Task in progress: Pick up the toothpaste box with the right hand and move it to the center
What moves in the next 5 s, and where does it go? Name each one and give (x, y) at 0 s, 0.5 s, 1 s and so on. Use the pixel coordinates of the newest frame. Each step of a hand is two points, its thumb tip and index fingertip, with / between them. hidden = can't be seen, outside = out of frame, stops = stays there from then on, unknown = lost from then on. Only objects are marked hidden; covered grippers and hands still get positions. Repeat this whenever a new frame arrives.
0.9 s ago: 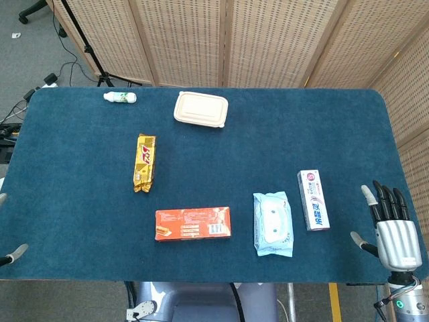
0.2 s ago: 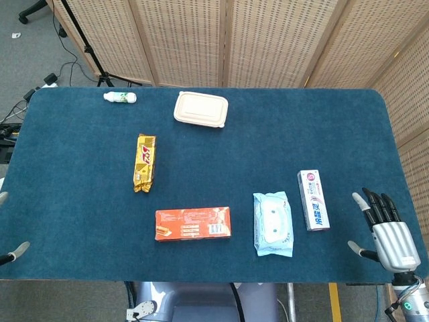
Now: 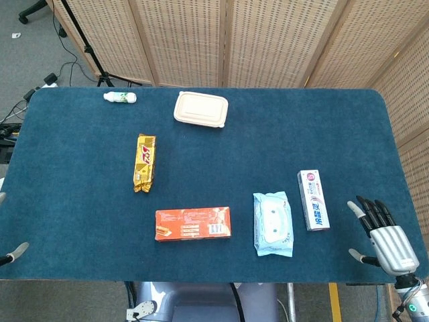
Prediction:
white toothpaste box: (313, 200) (313, 200) (313, 200) (309, 191) (305, 176) (303, 162) (303, 160) (303, 160) (302, 160) (292, 161) (273, 163)
left robot hand: (27, 243)/(5, 194) (30, 241)/(8, 190) (27, 240)/(3, 189) (25, 239)/(1, 189) (22, 238)/(0, 188) (19, 236)/(0, 187) stops
right robot hand: (350, 250)/(349, 203) (326, 248)/(320, 205) (322, 231)/(312, 193) (319, 221)/(312, 180) (312, 205)/(308, 164) (306, 191)/(304, 150) (305, 188)/(300, 142) (327, 172)/(330, 139) (317, 178)/(317, 152) (299, 178)/(298, 153) (281, 179)/(278, 155)

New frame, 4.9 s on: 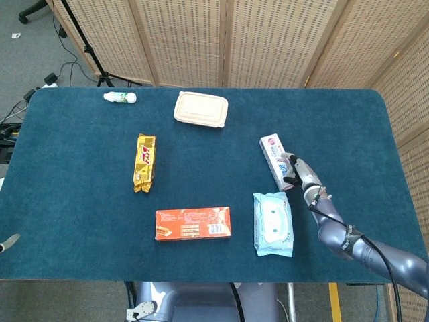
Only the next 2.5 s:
white toothpaste box: (277, 162) (256, 165) (237, 167) (218, 169) (209, 173) (202, 176)
right robot hand: (285, 178)/(282, 154) (264, 180)/(261, 157) (244, 182)/(240, 158) (224, 184)/(221, 160) (215, 184)/(210, 157) (207, 184)/(202, 156)

